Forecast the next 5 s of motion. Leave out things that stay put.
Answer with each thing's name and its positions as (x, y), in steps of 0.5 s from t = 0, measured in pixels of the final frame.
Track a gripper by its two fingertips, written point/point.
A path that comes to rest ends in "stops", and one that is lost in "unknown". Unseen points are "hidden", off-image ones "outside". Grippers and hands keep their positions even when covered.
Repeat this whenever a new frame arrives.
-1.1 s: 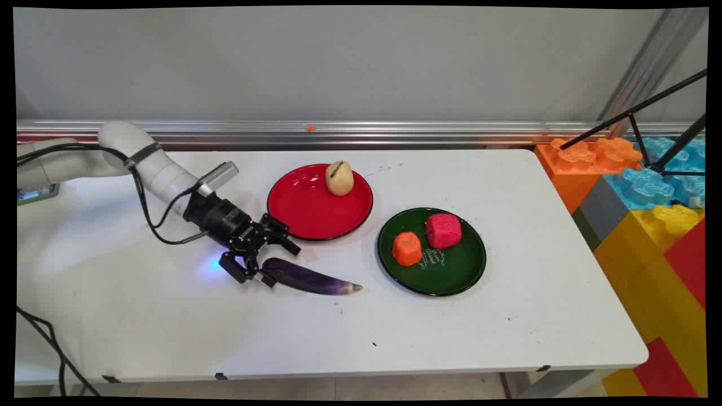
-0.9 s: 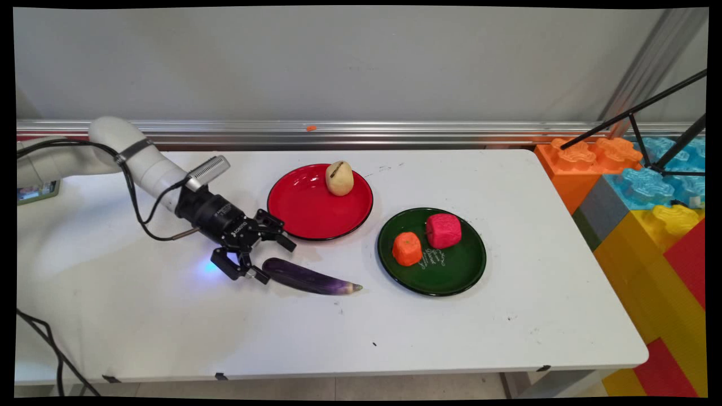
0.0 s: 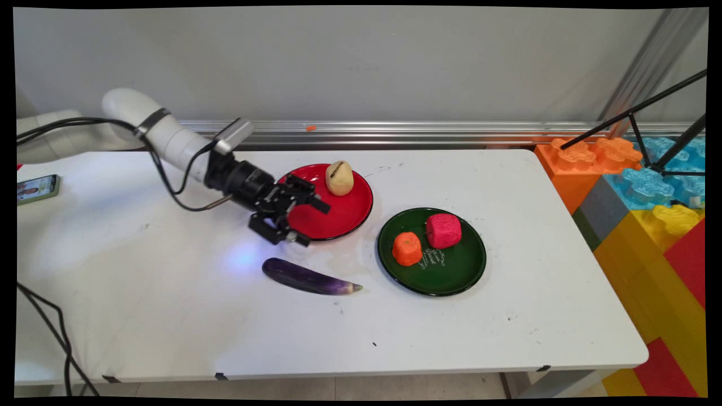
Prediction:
orange toy fruit: (407, 248) (407, 248) (407, 248) (407, 248) (407, 248) (408, 248) (408, 247) (403, 241) (383, 243) (341, 264) (300, 286)
black robot gripper: (307, 244)/(327, 210) (338, 236)/(353, 204) (362, 238)/(373, 207) (377, 240)/(388, 212) (390, 245)/(398, 218) (401, 251)/(406, 225) (408, 251)/(410, 231) (402, 246)/(406, 225) (378, 247)/(386, 225) (332, 270)/(346, 246) (286, 294)/(305, 266)

